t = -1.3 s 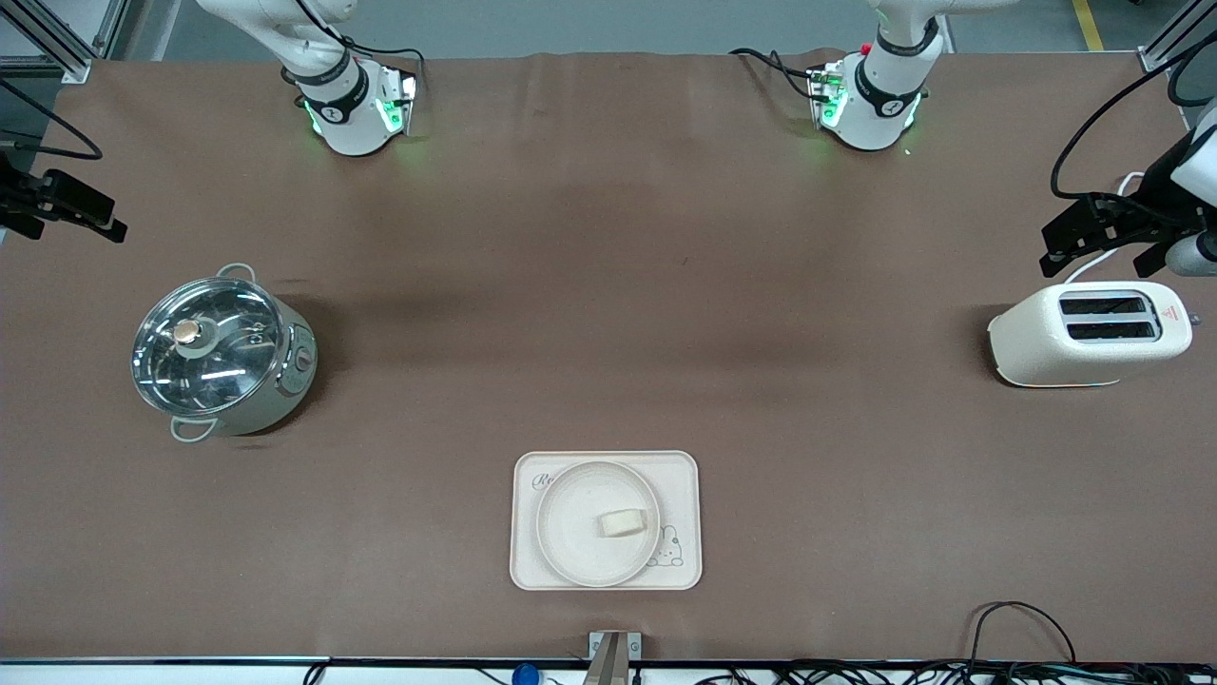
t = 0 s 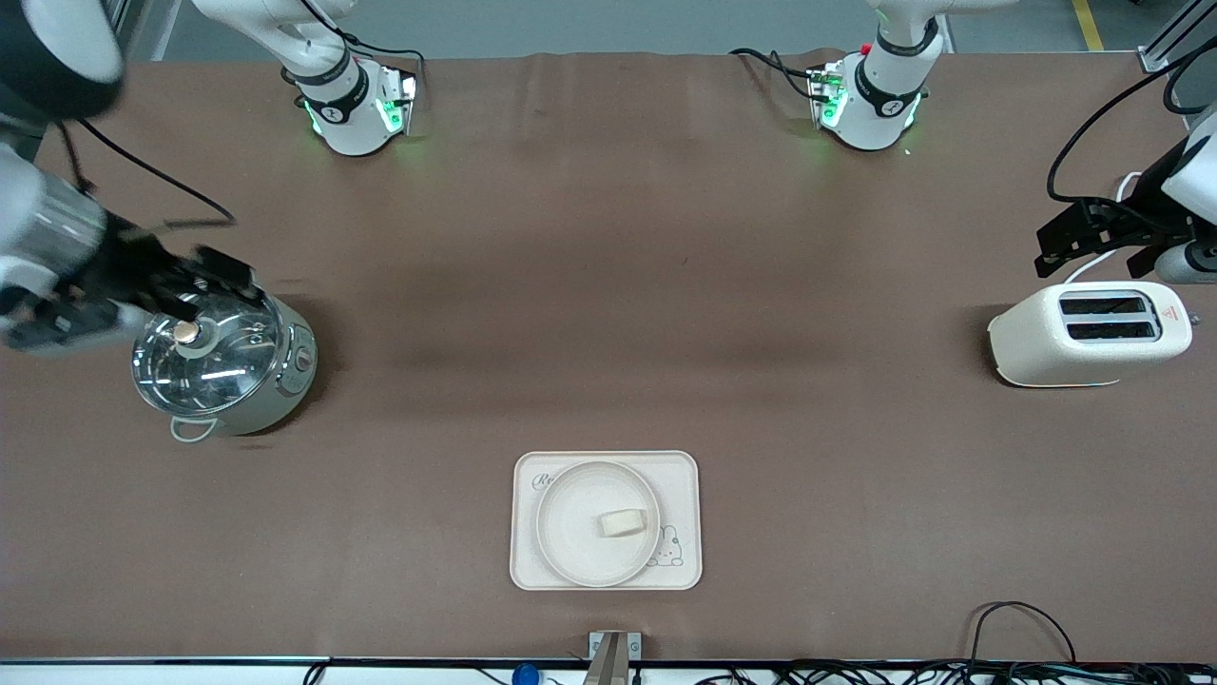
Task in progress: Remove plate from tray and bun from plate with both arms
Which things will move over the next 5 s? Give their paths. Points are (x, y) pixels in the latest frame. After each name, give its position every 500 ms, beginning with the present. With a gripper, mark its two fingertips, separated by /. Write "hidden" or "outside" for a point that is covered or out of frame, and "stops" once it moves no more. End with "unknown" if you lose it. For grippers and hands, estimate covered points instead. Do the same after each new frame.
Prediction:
round cream plate: (597, 523) (597, 523) (597, 523) (597, 523) (597, 523) (598, 523) (606, 521) (618, 491) (618, 432) (618, 378) (615, 376)
small pale bun: (622, 523) (622, 523) (622, 523) (622, 523) (622, 523) (622, 523) (629, 518) (639, 485) (638, 426) (637, 372) (635, 369)
robot's left gripper: (1042, 271)/(1128, 271) (1043, 272)/(1128, 271) (1047, 272)/(1132, 271) (1047, 272)/(1132, 271) (1047, 272)/(1132, 271) (1047, 272)/(1132, 271) (1047, 271)/(1133, 272) (1047, 271)/(1133, 272) (1046, 270)/(1132, 271) (1038, 264)/(1123, 265) (938, 276)/(1015, 273)
robot's right gripper: (204, 318)/(266, 304) (408, 403)/(462, 398) (513, 455)/(563, 458) (532, 481)/(573, 483) (535, 498)/(559, 499) (544, 515)/(552, 515) (548, 521)/(551, 521) (554, 497)/(558, 497) (577, 413)/(580, 413) (562, 385)/(565, 385) (543, 378)/(569, 376)

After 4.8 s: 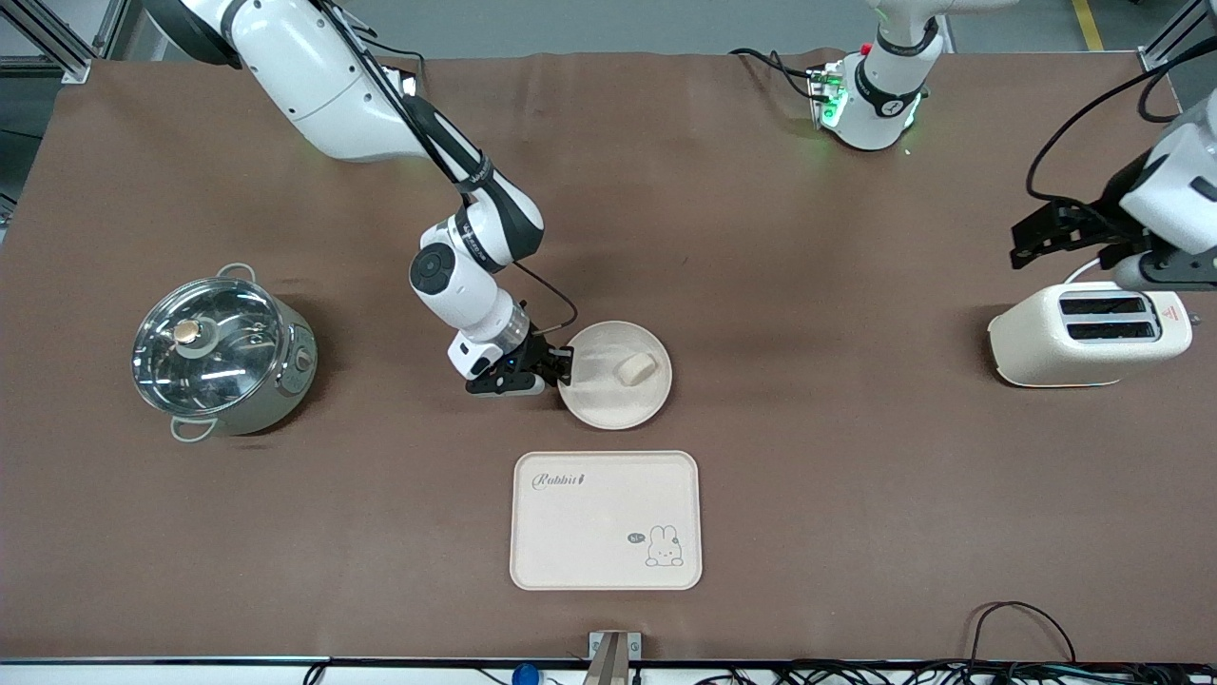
small pale bun: (635, 369) (635, 369) hidden hidden hidden hidden hidden hidden (846, 422) stops
robot's left gripper: (1013, 263)/(1094, 263) (784, 325)/(853, 318) (633, 378)/(689, 370) (605, 379)/(656, 372) (602, 382)/(651, 376) (618, 381)/(648, 378) (677, 391)/(685, 391) (838, 425)/(843, 425) (858, 428)/(869, 429) (840, 429)/(889, 433) (936, 385)/(1009, 384)
robot's right gripper: (555, 382)/(567, 381) (475, 371)/(522, 370) (308, 366)/(368, 362) (143, 333)/(213, 326) (70, 294)/(147, 289) (30, 253)/(113, 250) (22, 249)/(102, 248) outside/(52, 244) outside/(65, 249) outside/(67, 250) (2, 257)/(86, 252)

